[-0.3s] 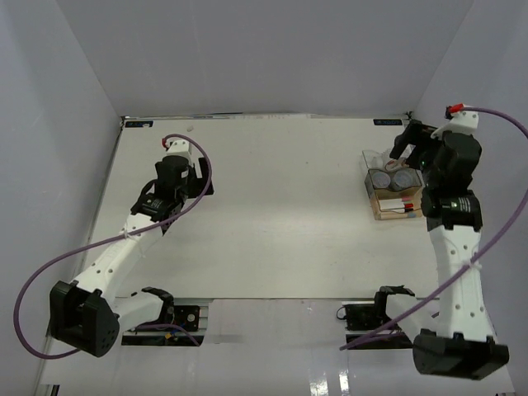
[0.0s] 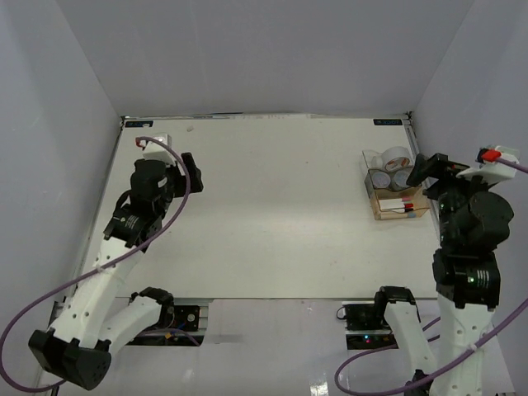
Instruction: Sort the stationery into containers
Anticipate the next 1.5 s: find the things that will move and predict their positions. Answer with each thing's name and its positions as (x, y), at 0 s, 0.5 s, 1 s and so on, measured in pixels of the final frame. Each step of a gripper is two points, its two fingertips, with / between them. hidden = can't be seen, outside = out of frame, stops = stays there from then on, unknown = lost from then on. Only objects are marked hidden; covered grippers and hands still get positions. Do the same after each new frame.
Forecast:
robot's left gripper: (169, 173)/(198, 170) (143, 189)/(174, 186) (146, 206)/(176, 202) (143, 208)/(173, 204)
robot's right gripper: (420, 153)/(455, 162) (402, 193)/(436, 197) (395, 207)/(427, 211) (387, 211)/(419, 213)

